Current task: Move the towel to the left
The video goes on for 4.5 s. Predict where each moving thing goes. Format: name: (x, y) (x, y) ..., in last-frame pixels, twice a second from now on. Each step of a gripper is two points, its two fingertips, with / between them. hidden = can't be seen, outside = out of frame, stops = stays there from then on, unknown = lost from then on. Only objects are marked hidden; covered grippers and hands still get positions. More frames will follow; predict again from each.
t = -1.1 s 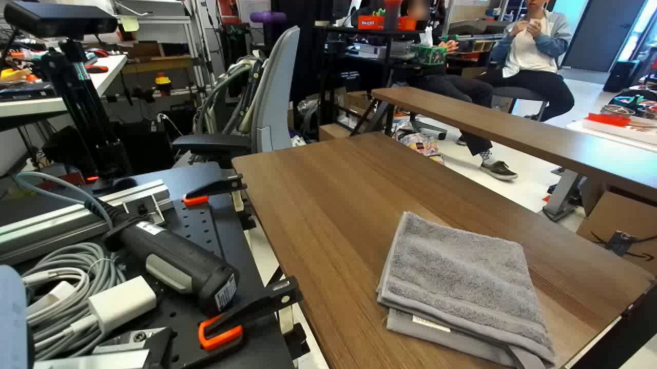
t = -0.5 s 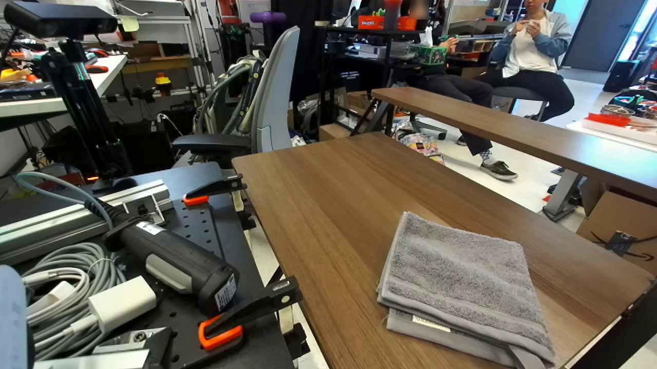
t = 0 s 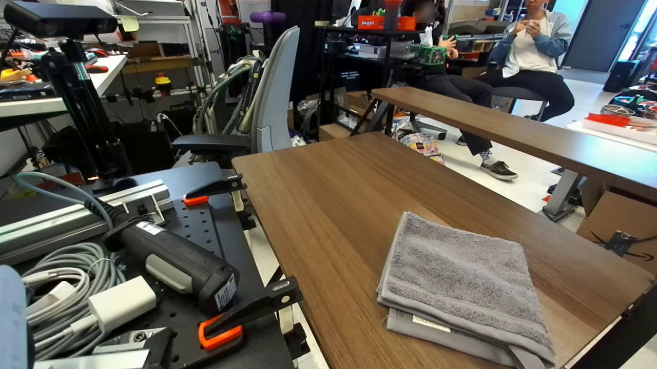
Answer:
folded gray towel: (463, 287) (463, 287) (463, 287) (463, 287) (463, 287) (463, 287) (446, 263) (406, 218) (372, 187) (364, 178)
gripper: outside outside (338, 40)/(319, 35) (411, 181)/(386, 141) (459, 284)/(432, 223) (468, 319)/(442, 260) (454, 294)/(433, 247) (411, 237)/(395, 204) (376, 203)/(361, 179) (374, 153)/(357, 135)

